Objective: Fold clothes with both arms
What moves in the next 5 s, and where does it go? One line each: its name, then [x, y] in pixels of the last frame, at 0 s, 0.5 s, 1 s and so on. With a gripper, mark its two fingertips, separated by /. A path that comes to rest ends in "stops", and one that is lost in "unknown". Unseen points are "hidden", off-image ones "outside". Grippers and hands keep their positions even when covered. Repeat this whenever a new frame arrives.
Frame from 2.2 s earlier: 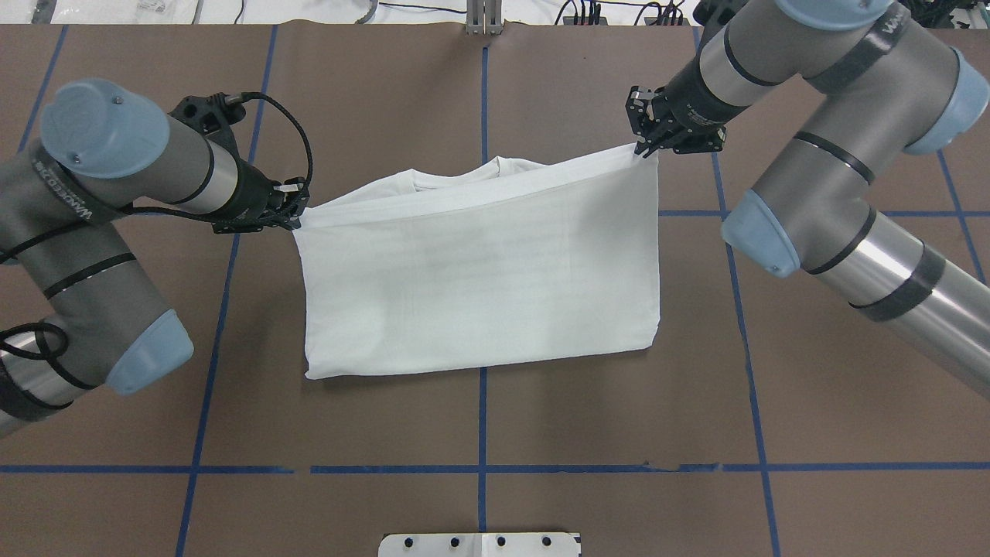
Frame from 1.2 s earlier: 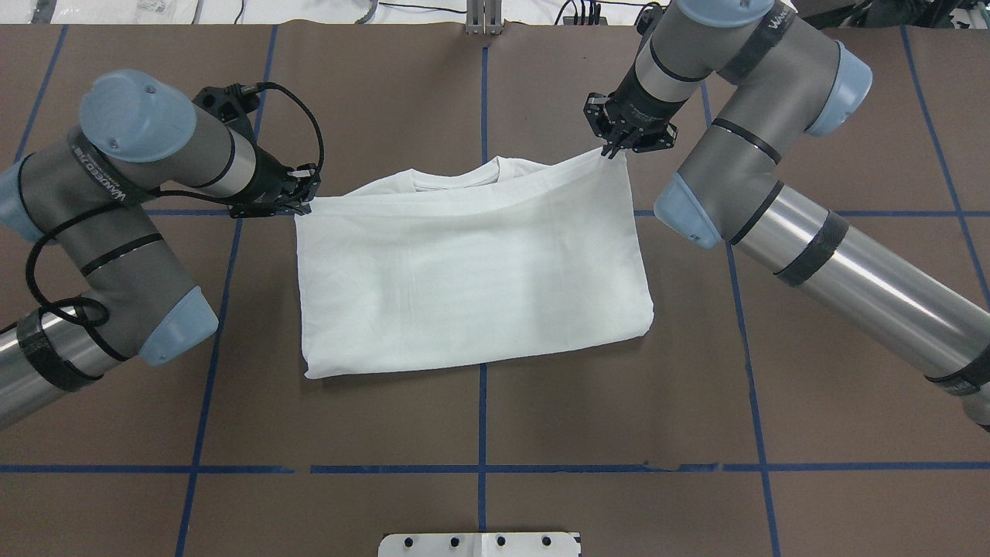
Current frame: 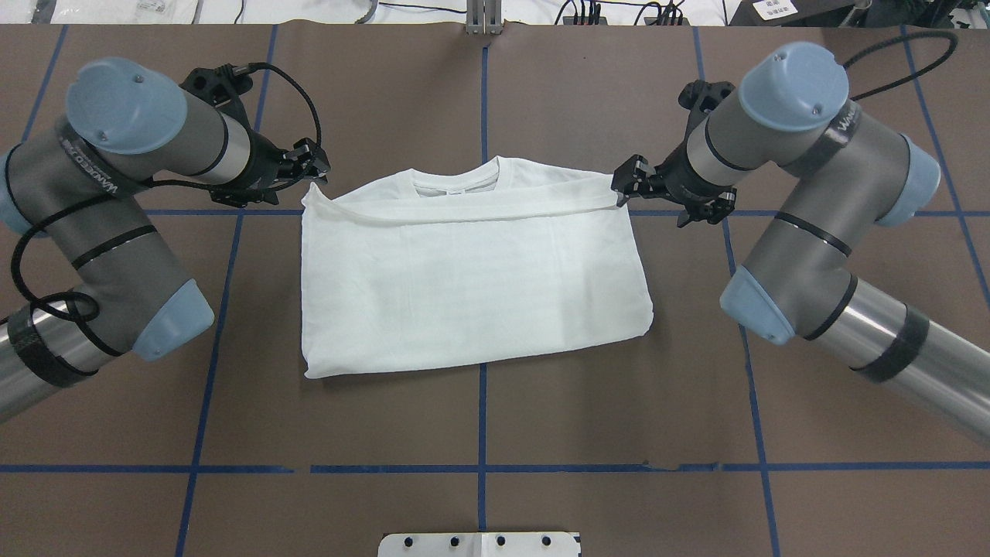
white T-shirt: [473, 268] [473, 268] [473, 268] [473, 268] [504, 275] [583, 306] [629, 375] [635, 384] [639, 390] stops
robot's left gripper: [279, 197]/[323, 180] [279, 195]/[324, 176] [278, 195]/[324, 176] [279, 194]/[325, 176] [281, 192]/[326, 174] [283, 189]/[328, 170] [282, 185]/[327, 167] [294, 198]/[341, 180] [352, 281]/[407, 257] [405, 375]/[458, 346] [432, 389]/[484, 359]
robot's right gripper: [620, 202]/[675, 221] [623, 279]/[679, 292] [615, 310]/[665, 319] [636, 315]/[639, 315] [682, 307]/[683, 307] [763, 372]/[763, 372] [783, 522]/[784, 522] [727, 509]/[765, 512] [699, 348]/[763, 366] [718, 284]/[780, 308] [719, 270]/[781, 295]

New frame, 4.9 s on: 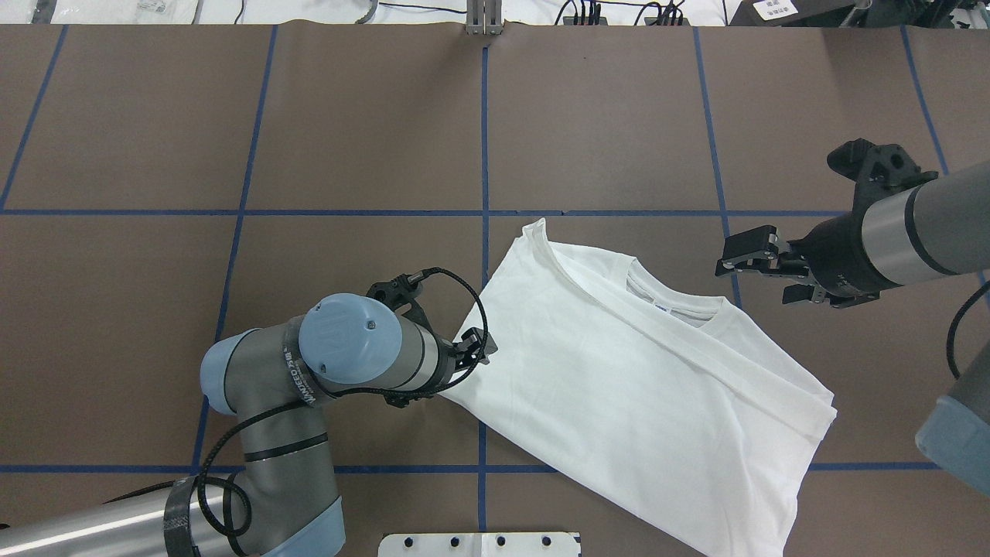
white T-shirt: [640, 391] [640, 391] [640, 391] [640, 391] [634, 390] [593, 374] [528, 323] [499, 279] [490, 253] [486, 240] [486, 240]
robot's left gripper: [431, 389]/[483, 359] [433, 388]/[481, 360] [430, 389]/[477, 362] [431, 394]/[471, 372] [456, 390]/[458, 389] [416, 328]/[418, 327] [375, 214]/[377, 213] [399, 135]/[401, 134] [405, 95]/[409, 94] [373, 76]/[408, 65] [328, 108]/[377, 93]
robot's right gripper: [719, 271]/[781, 296] [719, 269]/[781, 295] [719, 269]/[781, 295] [720, 269]/[781, 294] [721, 267]/[783, 293] [719, 265]/[780, 291] [699, 249]/[760, 274] [689, 240]/[750, 265] [689, 241]/[749, 266] [671, 227]/[730, 251] [618, 195]/[680, 209]

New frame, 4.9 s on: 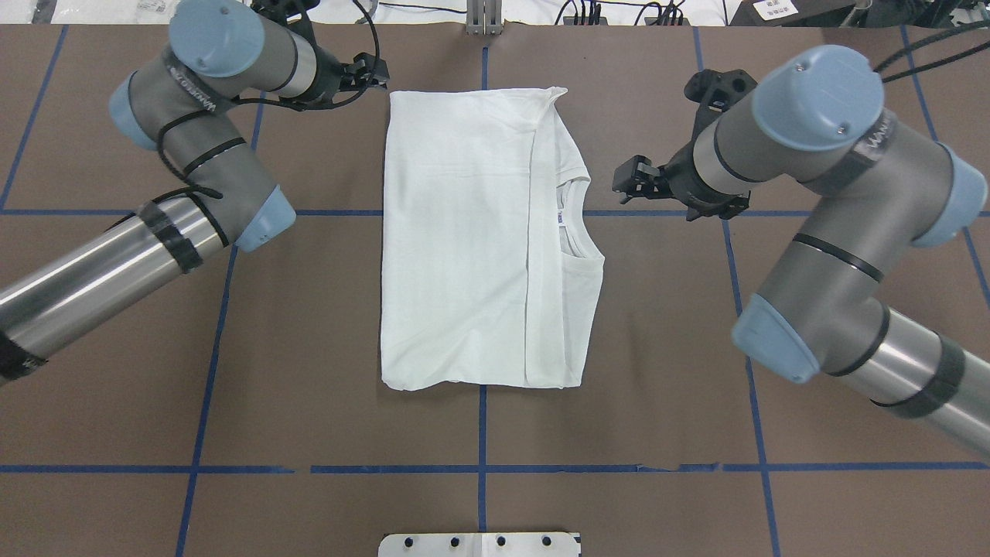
robot's left gripper: [335, 102]/[383, 86] [277, 149]/[328, 135] [242, 186]/[293, 173] [239, 190]/[290, 177] [242, 190]/[293, 177] [244, 188]/[295, 176] [247, 188]/[298, 175] [251, 187]/[301, 175] [254, 186]/[305, 173] [255, 186]/[306, 173] [251, 193]/[302, 180]
robot's right gripper: [625, 200]/[686, 216] [547, 165]/[606, 172] [515, 167]/[569, 167] [519, 162]/[570, 160] [526, 158]/[577, 155] [539, 154]/[589, 148] [560, 142]/[610, 135] [587, 125]/[638, 113] [568, 122]/[621, 110] [524, 173]/[580, 162] [514, 284]/[574, 266]

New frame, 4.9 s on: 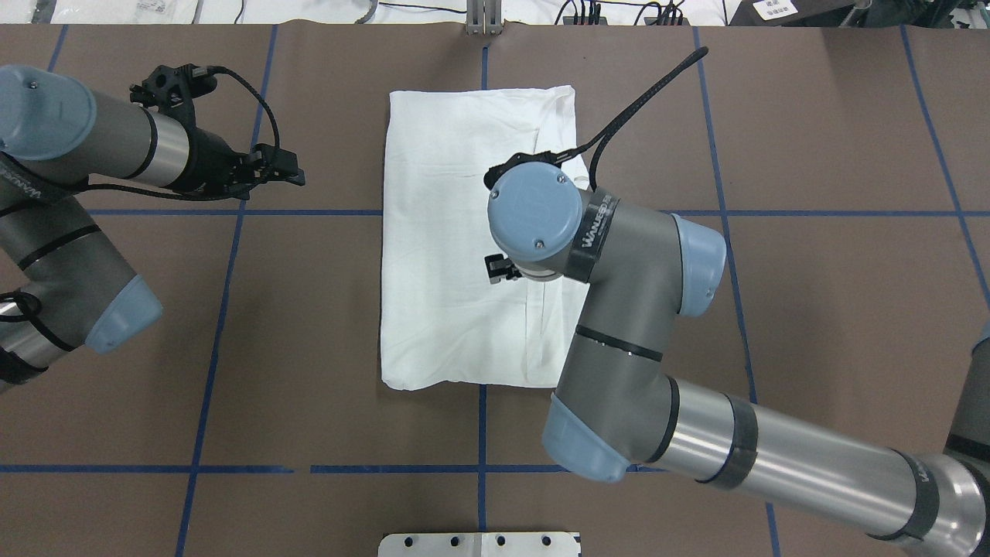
robot's left gripper: [252, 192]/[303, 180] [247, 194]/[298, 181] [248, 195]/[299, 182] [250, 194]/[301, 181] [253, 192]/[303, 180] [255, 192]/[305, 179] [259, 190]/[309, 177] [263, 190]/[314, 177] stops
robot's right gripper: [517, 271]/[576, 254] [505, 346]/[562, 326] [511, 356]/[566, 335] [516, 358]/[570, 337] [523, 360]/[577, 340] [529, 363]/[582, 342] [537, 355]/[590, 335] [558, 343]/[612, 322] [617, 327]/[672, 304] [598, 284]/[656, 263] [533, 238]/[588, 223]

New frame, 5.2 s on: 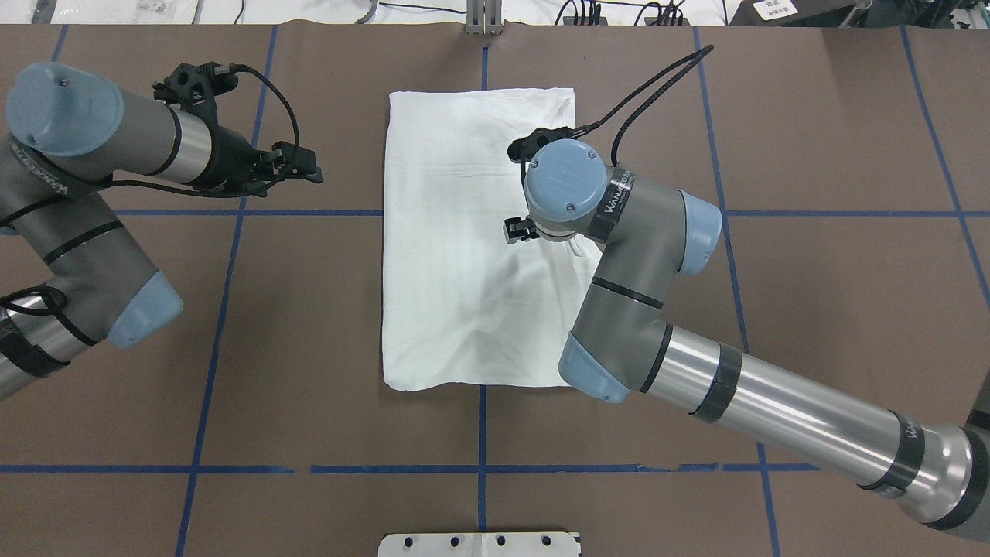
robot's left gripper: [269, 190]/[320, 177] [270, 190]/[321, 178] [276, 187]/[327, 175] [283, 192]/[334, 179] [324, 281]/[374, 260] [366, 385]/[416, 357] [374, 394]/[422, 366] [373, 392]/[417, 367] [377, 391]/[415, 369] [389, 387]/[417, 371] [387, 377]/[413, 362]
robot's right gripper: [529, 235]/[583, 220] [554, 228]/[606, 214] [603, 210]/[655, 195] [611, 205]/[666, 191] [606, 222]/[665, 218] [619, 240]/[680, 238] stops

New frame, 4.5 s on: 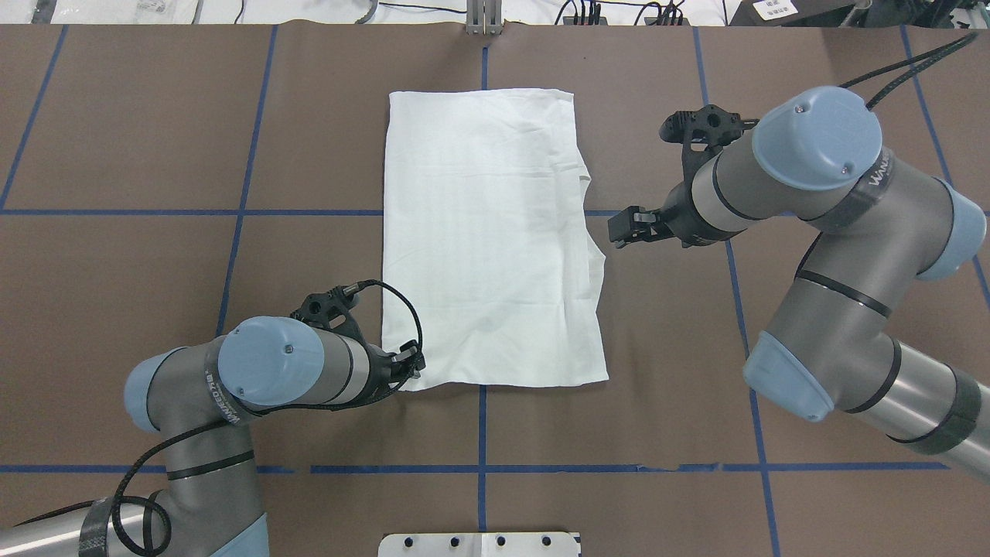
robot's left gripper: [389, 386]/[417, 371] [387, 376]/[413, 362] [385, 373]/[411, 358] [387, 375]/[413, 360] [396, 372]/[414, 362] [402, 367]/[407, 365] stops
robot's right gripper: [619, 242]/[680, 241] [620, 242]/[681, 241] [620, 242]/[681, 241] [621, 242]/[682, 240] [621, 242]/[682, 241] [619, 242]/[680, 242] [582, 271]/[643, 282] [546, 327]/[604, 352] [545, 355]/[601, 382] [550, 362]/[605, 387] [549, 362]/[602, 387]

